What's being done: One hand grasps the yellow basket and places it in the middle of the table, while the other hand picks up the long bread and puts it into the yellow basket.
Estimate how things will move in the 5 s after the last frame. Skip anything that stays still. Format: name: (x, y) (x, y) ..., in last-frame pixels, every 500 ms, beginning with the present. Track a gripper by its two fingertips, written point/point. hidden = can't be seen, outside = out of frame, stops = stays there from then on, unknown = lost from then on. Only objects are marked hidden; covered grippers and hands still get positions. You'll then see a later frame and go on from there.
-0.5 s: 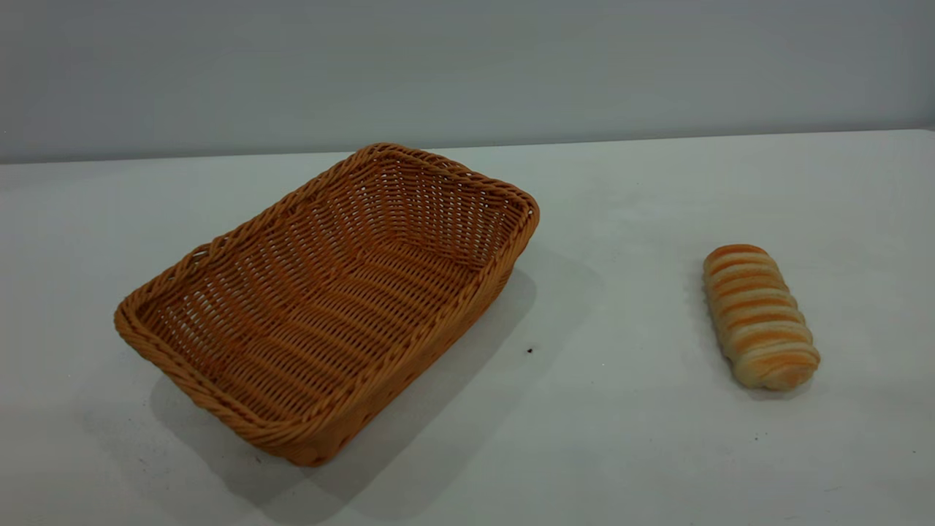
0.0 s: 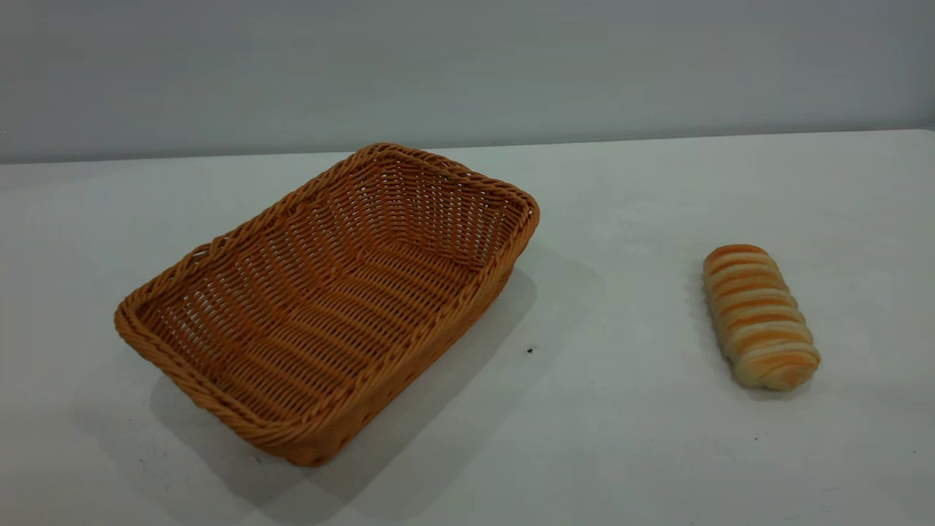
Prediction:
woven wicker basket: (329, 301) (329, 301) (329, 301) (329, 301) (329, 301) (329, 301) (357, 295) (402, 287) (444, 284) (458, 288) (459, 289)
long striped bread: (760, 317) (760, 317) (760, 317) (760, 317) (760, 317) (760, 317) (760, 317) (760, 317) (760, 317) (760, 317) (741, 276)
robot's left gripper: outside outside outside outside outside/(41, 258) (136, 405)/(209, 360) (206, 436)/(245, 406) (219, 364)/(231, 358) (293, 307)/(302, 305) (289, 326)/(335, 315) (195, 196)/(259, 191)
robot's right gripper: outside outside outside outside outside outside outside (867, 58)/(923, 75) (829, 168)/(887, 178) (766, 276)/(819, 272) (751, 312)/(758, 311)

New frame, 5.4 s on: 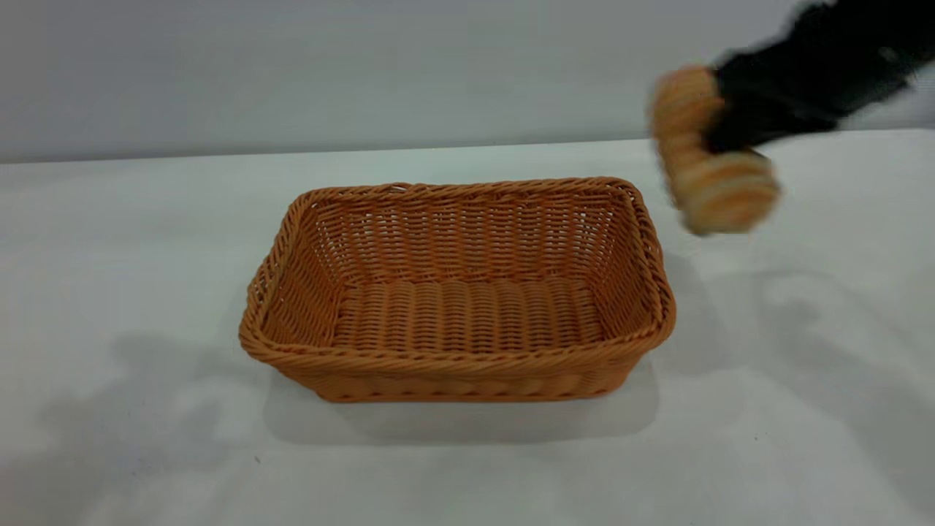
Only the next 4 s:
long striped bread: (710, 152) (491, 251) (494, 307) stops
robot's right gripper: (718, 151)/(723, 150) (487, 245)/(499, 241) (501, 188)/(555, 174) outside outside outside outside outside outside

